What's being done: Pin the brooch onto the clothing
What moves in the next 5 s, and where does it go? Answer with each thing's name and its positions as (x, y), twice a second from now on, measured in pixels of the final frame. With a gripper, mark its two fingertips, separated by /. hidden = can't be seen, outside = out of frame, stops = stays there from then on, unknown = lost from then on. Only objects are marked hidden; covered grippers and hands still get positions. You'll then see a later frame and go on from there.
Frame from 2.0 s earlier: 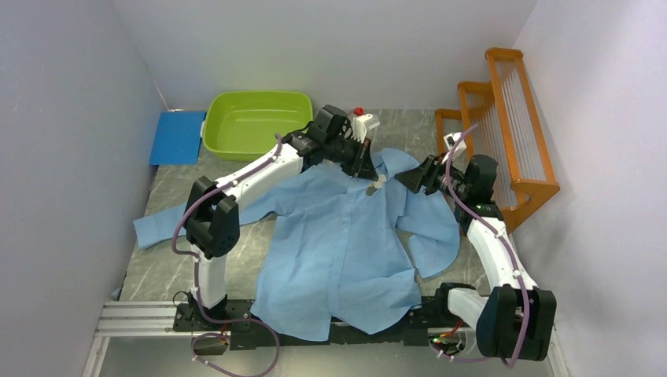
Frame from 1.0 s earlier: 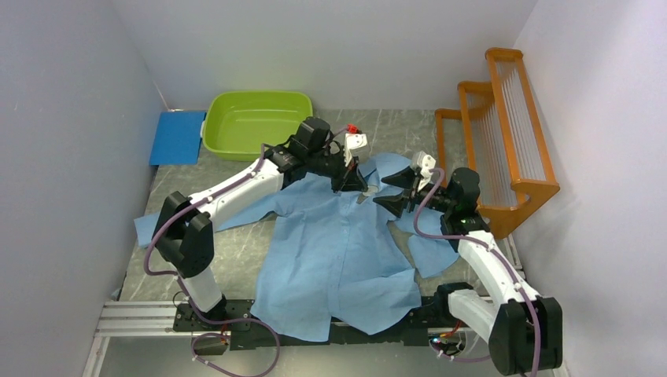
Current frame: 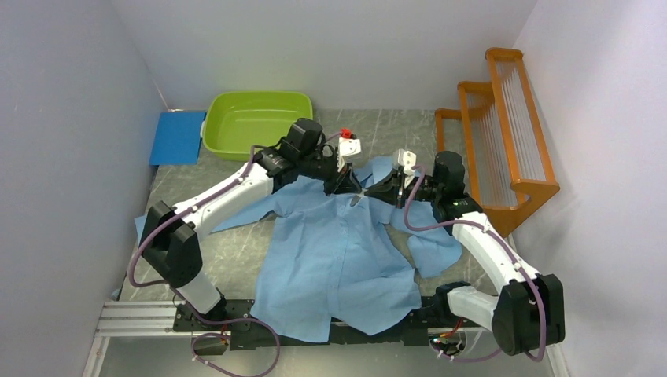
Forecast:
robot's left gripper: (361, 189)/(361, 191) (344, 177)/(349, 192) (359, 178)/(361, 189) (363, 186)/(364, 192) (363, 188)/(364, 197) (362, 194)/(362, 194) (359, 198)/(359, 198) (359, 198)/(359, 198) (359, 196)/(359, 196) (355, 183)/(355, 183) (355, 177)/(355, 177)
robot's right gripper: (365, 191)/(365, 191) (365, 190)/(365, 190) (366, 189)/(366, 189) (366, 190)/(366, 189) (366, 190)/(367, 189) (366, 193)/(367, 188) (371, 202)/(376, 182) (368, 201)/(372, 187) (365, 195)/(367, 188) (369, 194)/(380, 172) (372, 190)/(386, 170)

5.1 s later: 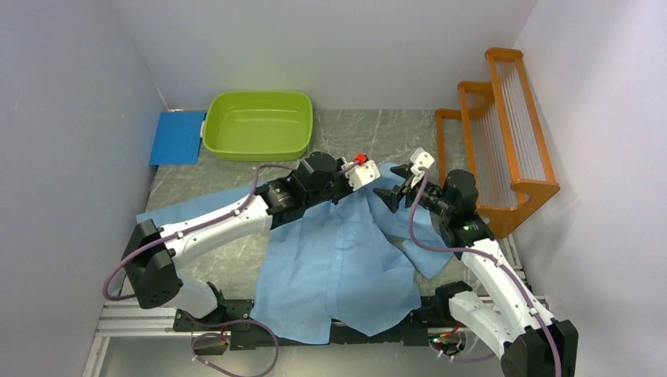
robot's left gripper: (353, 177)/(353, 177) (348, 177)/(348, 177) (351, 180)/(353, 184) (355, 181)/(369, 206) (345, 181)/(369, 204) (281, 201)/(307, 201) (252, 212)/(271, 205) (245, 200)/(245, 200) (226, 189)/(227, 188) (291, 199)/(307, 196) (347, 238)/(365, 245)
robot's right gripper: (374, 189)/(390, 169) (387, 185)/(414, 174) (408, 177)/(434, 186) (411, 180)/(436, 192) (401, 181)/(426, 191) (396, 185)/(422, 193) (406, 193)/(425, 201) (411, 195)/(412, 195) (427, 160)/(432, 162) (405, 164)/(427, 169) (410, 171)/(432, 180)

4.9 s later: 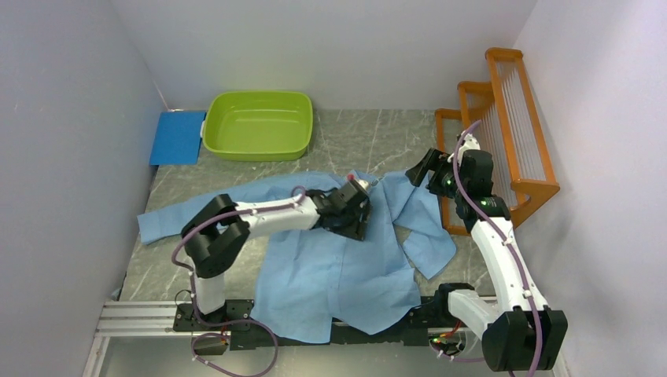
light blue shirt: (335, 242) (335, 244) (334, 246) (333, 247) (333, 243) (333, 237) (333, 230) stops
round silver brooch: hidden (380, 192) hidden (389, 209) (386, 204) (381, 195) (376, 186) stops
gold and brown brooch: hidden (368, 196) hidden (377, 211) (374, 206) (369, 198) (364, 189) stops
robot's left gripper: (344, 231)/(363, 237) (362, 259)/(370, 265) (372, 271)/(385, 284) (323, 208)/(342, 209) (295, 212)/(315, 210) (283, 211)/(303, 209) (264, 207)/(284, 202) (247, 188)/(265, 179) (219, 206)/(235, 194) (210, 211)/(215, 206) (204, 212)/(208, 207)
robot's right gripper: (408, 172)/(430, 180) (410, 168)/(433, 176) (379, 163)/(399, 166) (354, 186)/(368, 187) (358, 199)/(372, 200) (354, 181)/(358, 181) (338, 161)/(353, 159) (360, 173)/(378, 172) (408, 197)/(429, 203) (417, 220)/(436, 229) (417, 223)/(436, 232)

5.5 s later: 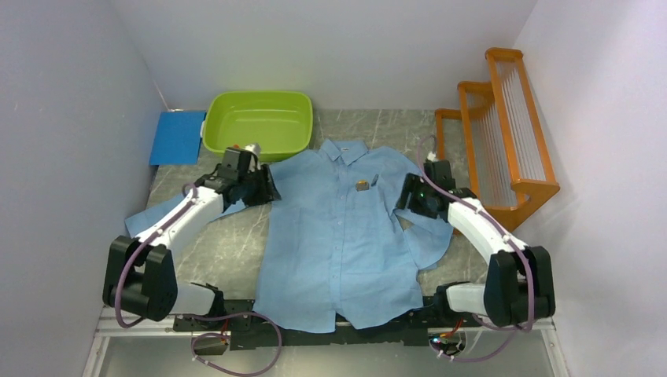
robot's left gripper: (266, 201)/(279, 197) (290, 195)/(302, 194) (289, 191)/(297, 191) (274, 189)/(286, 188) (271, 193)/(288, 192) (262, 239)/(280, 235) (265, 240)/(282, 236) (267, 238)/(284, 234) (270, 237)/(287, 233) (273, 234)/(289, 230) (274, 232)/(290, 228)
robot's right gripper: (397, 205)/(416, 211) (353, 163)/(366, 164) (340, 156)/(350, 157) (335, 149)/(348, 151) (353, 151)/(375, 152) (407, 215)/(429, 229) (415, 246)/(425, 254) (427, 247)/(427, 247) (444, 228)/(445, 229) (479, 205)/(480, 205) (502, 185)/(502, 185)

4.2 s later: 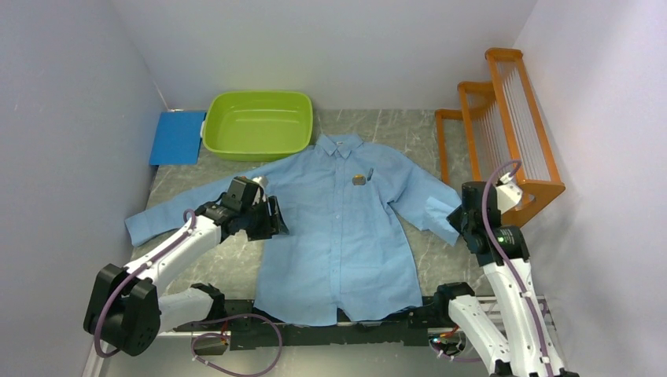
robot's right gripper: (459, 216)/(459, 216) (496, 195)/(496, 195) (497, 165)/(498, 165) (489, 131)/(490, 131) (493, 117)/(494, 117) (498, 103)/(499, 103) (508, 91)/(509, 91) (459, 117)/(460, 117) (441, 149)/(444, 149) (439, 136)/(452, 137) (410, 175)/(415, 176)

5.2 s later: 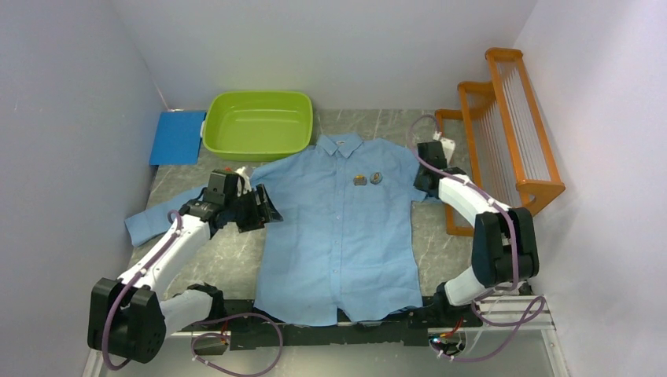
robot's left gripper: (264, 225)/(281, 218) (263, 224)/(280, 217) (263, 226)/(280, 219) (252, 225)/(269, 215) (229, 215)/(245, 201) (224, 206)/(241, 193) (205, 190)/(225, 178) (186, 217)/(207, 198) (190, 208)/(215, 197) (203, 181)/(229, 177) (209, 188)/(234, 186)
robot's right gripper: (425, 184)/(427, 185) (430, 161)/(448, 168) (421, 177)/(441, 184) (442, 163)/(462, 174) (390, 186)/(413, 193) (386, 202)/(412, 206) (398, 200)/(426, 200) (416, 195)/(446, 199) (430, 189)/(459, 196) (429, 179)/(458, 186) (429, 180)/(458, 187)

